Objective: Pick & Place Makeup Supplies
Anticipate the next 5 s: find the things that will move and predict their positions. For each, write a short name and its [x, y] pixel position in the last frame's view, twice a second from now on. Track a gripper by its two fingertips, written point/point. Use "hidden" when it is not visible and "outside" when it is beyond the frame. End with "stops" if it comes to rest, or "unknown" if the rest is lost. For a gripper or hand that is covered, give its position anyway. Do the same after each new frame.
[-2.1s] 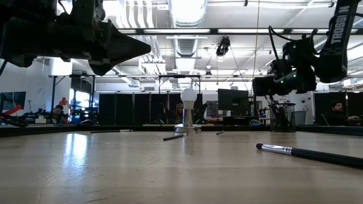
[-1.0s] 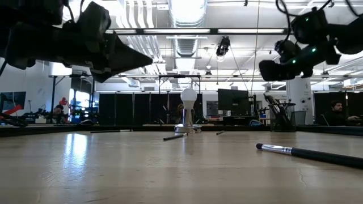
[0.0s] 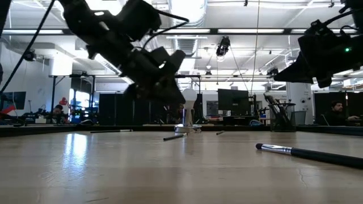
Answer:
black makeup brush with silver ferrule: [176, 137] [176, 137] [176, 137] [178, 117] [181, 98] [179, 76] [176, 55] [177, 53] [180, 52] [199, 54] [241, 59]
robot's left gripper: [176, 104]/[182, 102] [181, 125]/[187, 124] [181, 133]/[187, 132] [183, 134]/[183, 134] [192, 91]/[192, 91] [177, 52]/[177, 52] [188, 26]/[188, 26] [189, 23]/[189, 23] [188, 21]/[188, 21] [178, 25]/[178, 20] [163, 44]/[163, 42]
robot's right gripper: [274, 79]/[274, 79] [274, 76]/[274, 76] [274, 76]/[274, 76] [274, 75]/[274, 75] [274, 77]/[274, 77] [258, 62]/[258, 62] [210, 44]/[210, 49] [183, 38]/[185, 48] [178, 38]/[178, 39] [194, 42]/[194, 42] [236, 51]/[236, 51]

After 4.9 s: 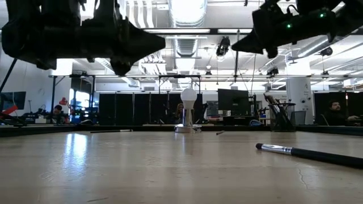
black makeup brush with silver ferrule: [237, 57] [260, 70] [275, 87] [275, 97] [275, 106] [275, 110] stops
robot's left gripper: [163, 44]/[164, 41] [162, 44]/[162, 43] [161, 47]/[161, 46] [161, 47]/[161, 46] [161, 47]/[161, 46] [161, 49]/[161, 48] [161, 58]/[161, 56] [161, 65]/[161, 64] [148, 90]/[148, 90] [118, 114]/[118, 114] [120, 120]/[121, 120]
robot's right gripper: [232, 49]/[232, 49] [252, 66]/[252, 66] [268, 77]/[269, 77] [267, 94]/[268, 94] [267, 92]/[272, 92] [266, 89]/[266, 89] [267, 84]/[267, 84] [264, 77]/[264, 77] [263, 69]/[263, 69] [268, 71]/[268, 71] [264, 73]/[264, 73]

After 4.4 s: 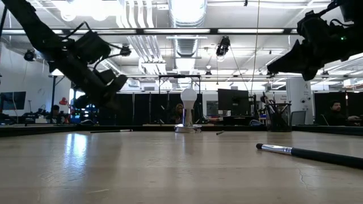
long black makeup brush: [112, 131] [113, 129] [114, 127] [115, 125] [115, 125] [112, 128] [112, 131] [112, 131] [111, 131] [117, 113] [147, 92]
robot's left gripper: [122, 111]/[122, 111] [120, 118]/[120, 118] [122, 122]/[126, 123] [130, 128]/[133, 128] [130, 129]/[131, 129] [130, 127]/[132, 127] [128, 126]/[131, 126] [125, 125]/[128, 126] [124, 128]/[125, 128] [131, 108]/[131, 108] [154, 69]/[154, 69]
robot's right gripper: [268, 69]/[268, 69] [265, 73]/[265, 73] [263, 79]/[263, 79] stops

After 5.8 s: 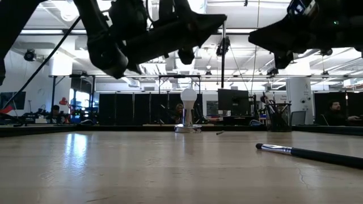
long black makeup brush: [223, 52] [225, 49] [231, 48] [250, 54] [269, 78] [275, 88] [275, 95] [276, 102] [276, 108] stops
robot's left gripper: [222, 19]/[222, 19] [223, 14]/[223, 14] [223, 14]/[223, 14] [203, 31]/[204, 28] [188, 50]/[188, 48] [188, 51]/[188, 48] [187, 51]/[188, 49] [188, 54]/[188, 52] [185, 67]/[186, 65] [166, 92]/[166, 92] [164, 93]/[164, 93]
robot's right gripper: [249, 37]/[248, 40] [230, 20]/[229, 29] [218, 30]/[218, 31] [242, 39]/[242, 39] [262, 64]/[262, 64] [268, 71]/[269, 71] [267, 84]/[267, 84] [267, 94]/[269, 93] [268, 96]/[273, 95] [257, 76]/[257, 77] [228, 104]/[229, 104]

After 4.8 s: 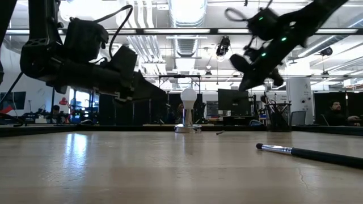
thin black makeup brush: [221, 133] [221, 133] [224, 133] [233, 133] [239, 129] [229, 133] [223, 138] [222, 139] [222, 139] [222, 134] [217, 108]
robot's left gripper: [163, 94]/[164, 94] [164, 93]/[164, 93] [164, 94]/[164, 94] [163, 95]/[163, 95] [166, 85]/[166, 85] [183, 69]/[184, 65] [185, 74]/[187, 71] [185, 79]/[186, 76] [184, 81]/[186, 78] [182, 83]/[184, 79] [177, 57]/[178, 52]
robot's right gripper: [240, 91]/[240, 91] [224, 121]/[229, 121] [220, 129]/[226, 129] [222, 134]/[224, 134] [225, 129]/[225, 129] [220, 98]/[220, 98] [241, 118]/[242, 120] [256, 120]/[254, 121] [259, 141]/[257, 140] [254, 146]/[254, 146] [244, 122]/[244, 122]

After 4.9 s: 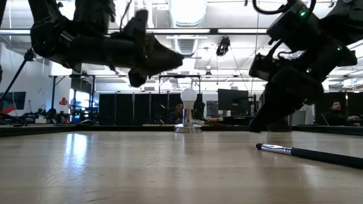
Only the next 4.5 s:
thin black makeup brush: [220, 124] [206, 46] [197, 8] [196, 0] [202, 17] [207, 25] [213, 31] [214, 32] stops
robot's left gripper: [181, 64]/[182, 60] [165, 32]/[165, 27] [180, 1]/outside outside outside [212, 11]/[212, 10] [212, 11]/[212, 11] [212, 11]/[212, 10] [212, 10]/[213, 9] [209, 15]/[211, 10]
robot's right gripper: [250, 131]/[250, 131] [228, 64]/[228, 64] [213, 21]/[213, 21] [211, 20]/[211, 20] [214, 33]/[214, 34] [214, 23]/[214, 30] [210, 22]/[210, 24] [210, 21]/[210, 26] [209, 20]/[209, 24] [209, 24]/[209, 24]

